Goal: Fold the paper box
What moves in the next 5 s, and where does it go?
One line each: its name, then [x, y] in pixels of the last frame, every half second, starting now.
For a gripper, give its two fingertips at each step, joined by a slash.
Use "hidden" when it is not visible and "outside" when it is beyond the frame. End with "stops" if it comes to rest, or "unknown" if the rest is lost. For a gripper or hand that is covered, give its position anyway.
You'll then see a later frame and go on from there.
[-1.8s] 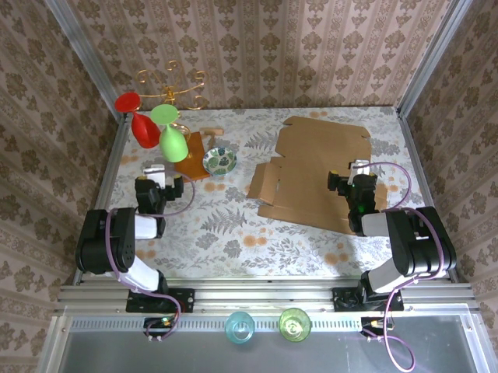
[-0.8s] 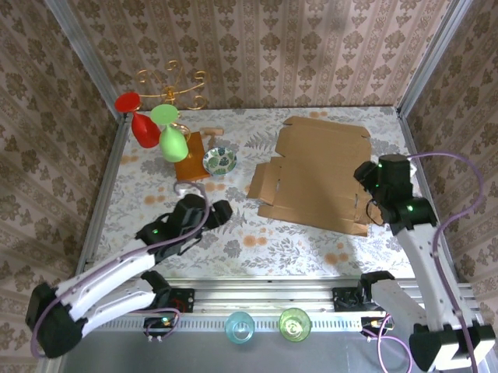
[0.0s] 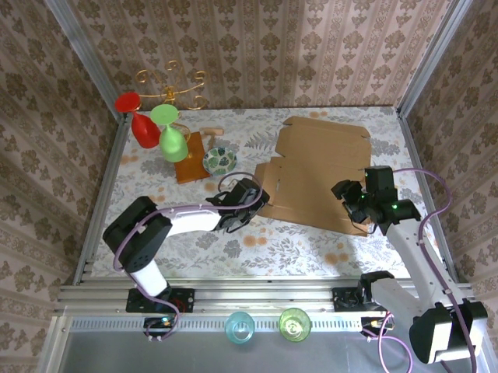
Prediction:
brown cardboard box: [319, 176] [319, 175] [320, 174] [320, 171] [319, 167] [318, 163] [320, 152] [333, 128] [329, 135] [317, 156] [309, 175]
robot's left gripper: [253, 209]/[264, 197] [256, 200]/[260, 194] [258, 198]/[258, 198] [264, 184]/[264, 183] [265, 185]/[265, 185] [267, 181]/[267, 181] [259, 181]/[263, 170] [230, 162]/[239, 149] [207, 156]/[218, 146] [221, 140]/[231, 130] [247, 137]/[257, 127]
robot's right gripper: [334, 191]/[343, 204] [333, 194]/[341, 208] [334, 213]/[341, 230] [322, 220]/[325, 240] [322, 210]/[323, 226] [319, 204]/[319, 215] [326, 184]/[326, 185] [342, 123]/[343, 123] [356, 89]/[356, 90] [321, 123]/[321, 123] [321, 136]/[321, 136]

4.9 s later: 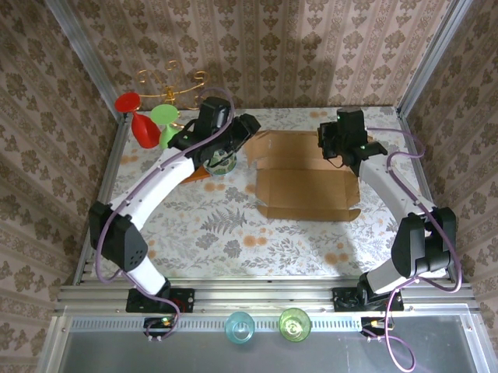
brown cardboard box: [308, 173] [313, 178] [315, 178] [322, 181] [331, 190] [332, 186] [331, 176] [335, 179] [338, 181] stops
robot's left gripper: [247, 136]/[257, 126] [236, 160]/[244, 153] [244, 174]/[250, 169] [236, 153]/[243, 149] [244, 147]/[247, 146] [255, 158]/[259, 158] [254, 155]/[260, 156] [262, 160]/[267, 164] [273, 160]/[278, 164] [282, 163]/[286, 168] [285, 160]/[291, 166]
robot's right gripper: [320, 133]/[320, 133] [325, 138]/[325, 138] [323, 138]/[323, 138] [328, 133]/[328, 134] [331, 140]/[331, 140] [331, 136]/[331, 136] [338, 136]/[338, 137] stops

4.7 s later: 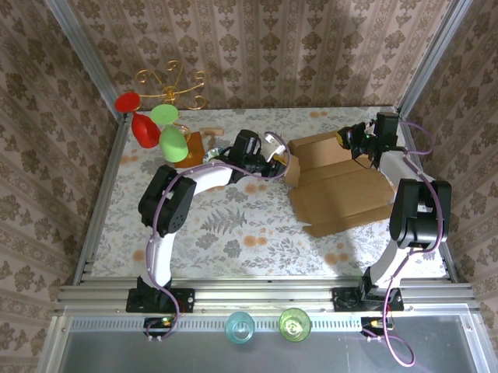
brown cardboard box: [341, 182] [341, 182] [340, 182] [339, 183] [337, 183] [334, 183] [328, 183] [315, 182] [304, 181] stops
robot's left gripper: [283, 163]/[288, 168] [287, 160]/[292, 165] [287, 156]/[295, 162] [287, 154]/[298, 160] [286, 155]/[295, 159] [287, 154]/[291, 155] [286, 154]/[288, 155] [272, 155]/[273, 155] [255, 152]/[256, 153] stops
robot's right gripper: [336, 133]/[336, 134] [335, 134]/[335, 134] [334, 135]/[334, 136] [334, 135]/[334, 135] [333, 135]/[333, 136] [334, 136]/[334, 137] [334, 140]/[334, 141] [353, 134]/[353, 150] [363, 129]/[365, 143] [346, 125]/[350, 140] [352, 120]/[355, 135]

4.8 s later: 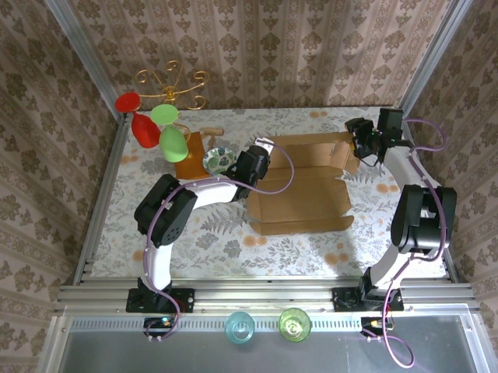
robot's right gripper: [347, 126]/[351, 142] [352, 125]/[354, 133] [353, 135]/[354, 141] [352, 139]/[356, 148] [350, 148]/[358, 160] [349, 150]/[355, 159] [343, 155]/[348, 163] [343, 175]/[348, 183] [341, 168]/[348, 178] [342, 160]/[352, 172] [341, 155]/[350, 166]

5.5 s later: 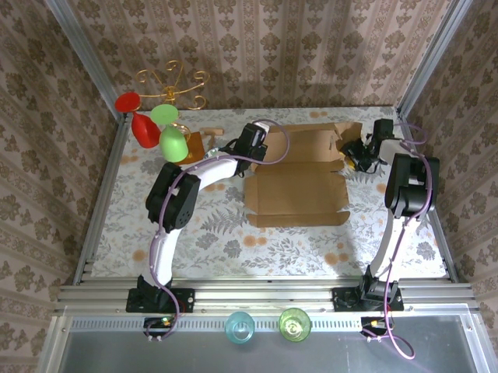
brown cardboard box: [299, 173] [298, 174] [297, 174] [299, 175] [293, 180] [290, 182] stops
robot's left gripper: [255, 145]/[256, 146] [255, 145]/[256, 146] [255, 145]/[257, 146] [256, 146]/[257, 147] [247, 153]/[248, 153] [249, 151]/[250, 152] stops
robot's right gripper: [340, 153]/[347, 162] [333, 160]/[338, 167] [322, 154]/[326, 160] [340, 140]/[346, 146] [370, 149]/[374, 153] [346, 139]/[350, 143] [340, 158]/[344, 161] [335, 154]/[339, 156] [328, 155]/[334, 156] [324, 155]/[332, 156] [319, 152]/[328, 152]

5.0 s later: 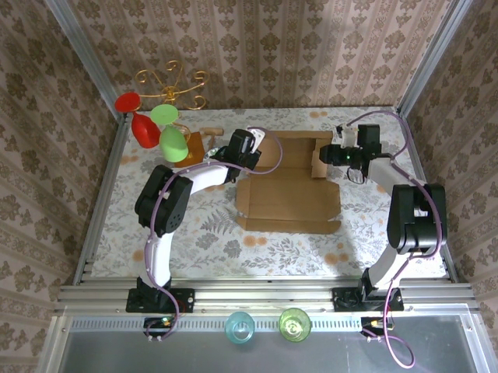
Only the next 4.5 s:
robot's right gripper: [319, 152]/[328, 152] [317, 152]/[327, 151] [315, 153]/[327, 152] [316, 152]/[327, 152] [314, 151]/[326, 150] [316, 157]/[330, 158] [325, 172]/[341, 175] [344, 159]/[359, 164] [351, 163]/[360, 169] [332, 165]/[343, 168]

